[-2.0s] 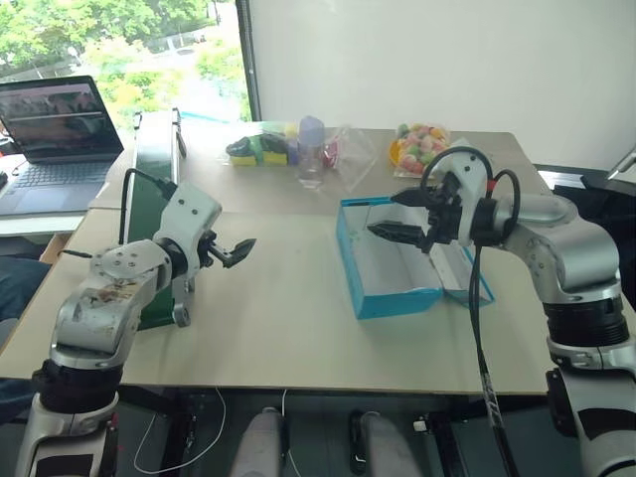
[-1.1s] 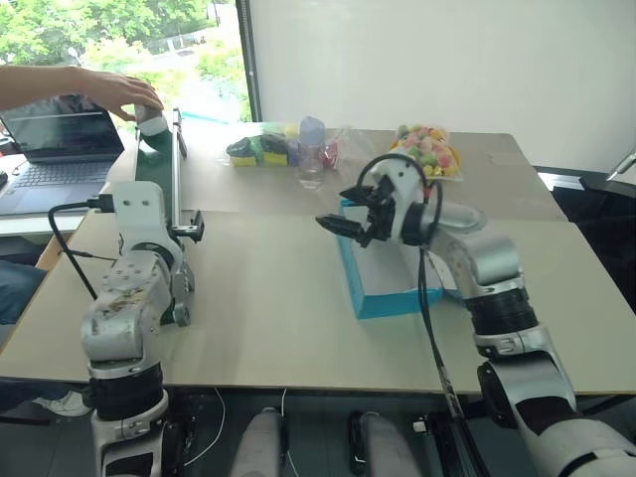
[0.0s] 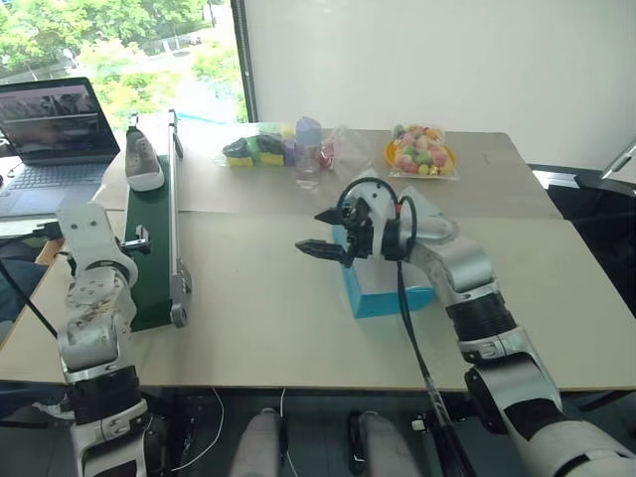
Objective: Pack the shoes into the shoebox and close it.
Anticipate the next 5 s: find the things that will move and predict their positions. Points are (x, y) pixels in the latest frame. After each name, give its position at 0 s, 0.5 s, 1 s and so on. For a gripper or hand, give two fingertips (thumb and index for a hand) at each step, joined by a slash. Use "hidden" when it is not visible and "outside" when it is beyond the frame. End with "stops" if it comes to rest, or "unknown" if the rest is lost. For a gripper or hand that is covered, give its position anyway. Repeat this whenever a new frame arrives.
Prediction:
grey shoe with white sole: (143, 161) (140, 188) (136, 209) (132, 229) (202, 202) (289, 169) (340, 154) (335, 165) (345, 169) (387, 180) (397, 225)
left gripper: (140, 225)/(100, 228) (134, 211)/(93, 213) (137, 220)/(106, 220) (136, 231)/(115, 229) (205, 209)/(186, 206) (292, 183)/(275, 178) (343, 172)/(327, 165) (341, 180)/(319, 171) (318, 186)/(290, 171) (299, 188)/(273, 170) (305, 199)/(281, 177)
right gripper: (294, 244)/(313, 218) (294, 241)/(313, 214) (296, 242)/(316, 214) (298, 243)/(318, 215) (309, 209)/(326, 193) (323, 166)/(335, 167) (332, 137)/(339, 146) (333, 124)/(337, 134) (340, 124)/(346, 129) (378, 150)/(382, 143) (388, 199)/(387, 189)

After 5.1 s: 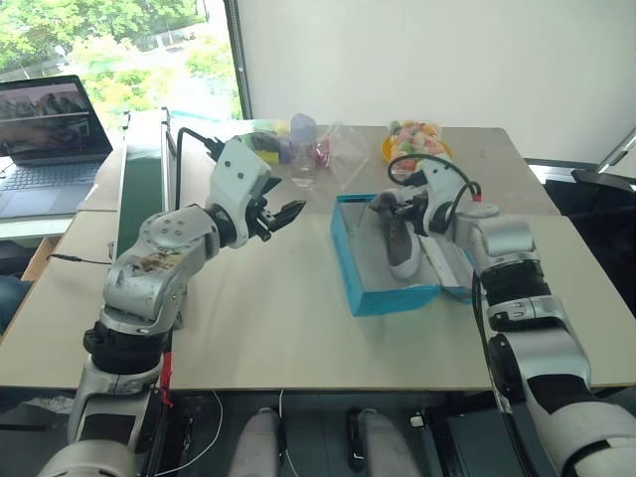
grey shoe with white sole: (399, 234) (392, 244) (370, 247) stops
grey shoe with white sole: hidden hidden hidden (128, 105) (145, 137) (144, 159) (143, 185) (139, 212) (140, 214) (141, 213) (165, 178)
left gripper: (306, 201)/(282, 179) (303, 201)/(278, 178) (299, 198)/(274, 176) (222, 175)/(186, 171) (175, 188)/(136, 188) (147, 209)/(108, 211) (141, 232)/(103, 234) (142, 234)/(110, 230) (140, 236)/(121, 230) (142, 234)/(123, 229) (160, 201)/(145, 197)
right gripper: (390, 209)/(388, 199) (359, 213)/(370, 205) (355, 206)/(378, 182) (318, 189)/(346, 169) (286, 230)/(307, 202) (287, 235)/(307, 207) (291, 233)/(312, 206) (293, 231)/(315, 205) (295, 231)/(318, 205) (298, 229)/(321, 203) (296, 219)/(320, 197)

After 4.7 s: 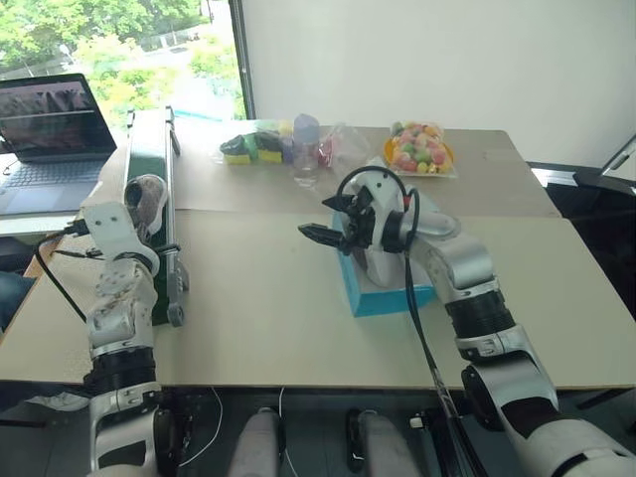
grey shoe with white sole: (145, 208) (179, 159) (261, 145) (317, 145) (327, 150) (340, 135) (373, 163) (395, 224) (399, 229) (406, 239) (409, 248)
left gripper: (144, 226)/(127, 221) (171, 185)/(157, 182) (248, 167)/(235, 165) (302, 167)/(290, 165) (315, 182)/(301, 179) (302, 187)/(285, 181) (290, 202)/(269, 192) (298, 214)/(277, 204) (300, 214)/(279, 205) (305, 216)/(285, 206) (309, 216)/(289, 206)
right gripper: (298, 228)/(321, 202) (295, 213)/(320, 194) (316, 160)/(328, 174) (327, 132)/(333, 160) (325, 138)/(331, 154) (336, 135)/(341, 144) (370, 166)/(374, 170) (390, 232)/(393, 223) (390, 241)/(389, 229) (395, 251)/(393, 237) (390, 229)/(398, 213)

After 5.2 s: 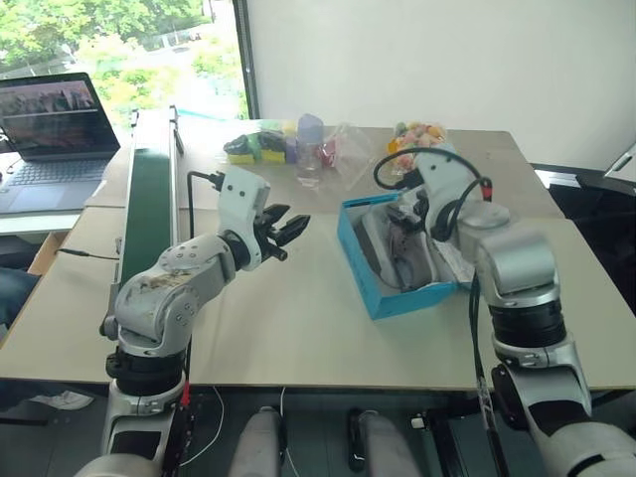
grey shoe with white sole: (378, 248) (373, 248) (375, 248) (376, 249) (376, 249) (382, 249) (398, 250) (406, 252) (404, 252) (394, 246) (385, 239)
grey shoe with white sole: (409, 248) (405, 247) (405, 248) (396, 252) (392, 255) (386, 257) (389, 258) (390, 260) (387, 259) (377, 254) (368, 247)
blue shoebox with hinged lid: (411, 253) (407, 252) (408, 252) (408, 252) (408, 252) (410, 252) (415, 252) (419, 252) (418, 251) (408, 246) (399, 239)
left gripper: (310, 216)/(290, 206) (310, 216)/(290, 206) (307, 214)/(287, 205) (303, 216)/(282, 206) (305, 231)/(287, 216) (306, 240)/(289, 223) (314, 239)/(297, 222) (340, 246)/(326, 226) (356, 249)/(345, 228) (349, 250)/(337, 229) (342, 249)/(331, 227)
right gripper: (387, 210)/(401, 193) (415, 204)/(427, 193) (388, 217)/(397, 203) (366, 212)/(380, 197) (361, 229)/(370, 216) (354, 236)/(363, 231) (369, 217)/(379, 210) (443, 234)/(456, 229) (468, 292)/(481, 291) (446, 308)/(454, 308) (439, 286)/(446, 288)

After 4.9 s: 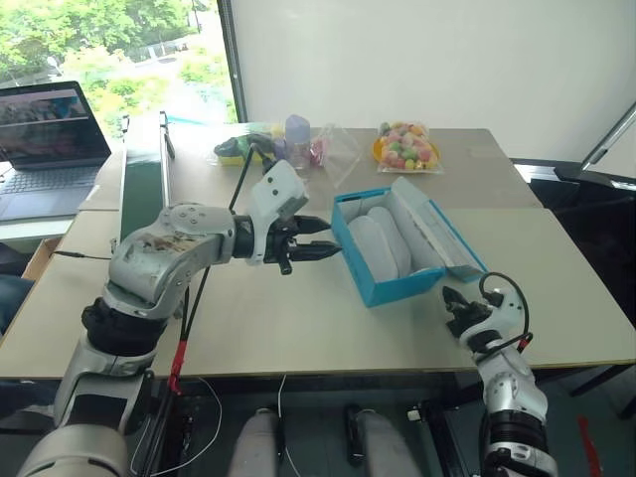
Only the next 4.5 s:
grey shoe with white sole: (390, 242) (369, 226) (387, 216) (389, 210) (385, 208) (387, 207) (387, 207) hidden hidden hidden
grey shoe with white sole: (373, 250) (349, 235) (368, 223) (371, 217) (369, 216) (373, 216) (373, 216) hidden hidden hidden
blue shoebox with hinged lid: (402, 242) (384, 228) (402, 218) (403, 212) (399, 210) (402, 208) (397, 206) (377, 205) stops
left gripper: (343, 248)/(332, 227) (341, 249)/(329, 228) (343, 247)/(331, 225) (343, 243)/(331, 223) (342, 240)/(330, 221) (339, 239)/(327, 219) (336, 234)/(324, 214) (333, 233)/(320, 213) (323, 230)/(308, 212) (313, 227)/(296, 211)
right gripper: (443, 287)/(450, 289) (420, 282)/(427, 284) (411, 270)/(419, 271) (426, 243)/(436, 241) (440, 227)/(450, 222) (443, 222)/(452, 217) (440, 204)/(449, 201) (405, 177)/(414, 179) (389, 184)/(399, 182) (372, 191)/(385, 185)
human hand: outside outside outside outside outside (25, 256)/(58, 287) (15, 217)/(58, 236) outside outside outside

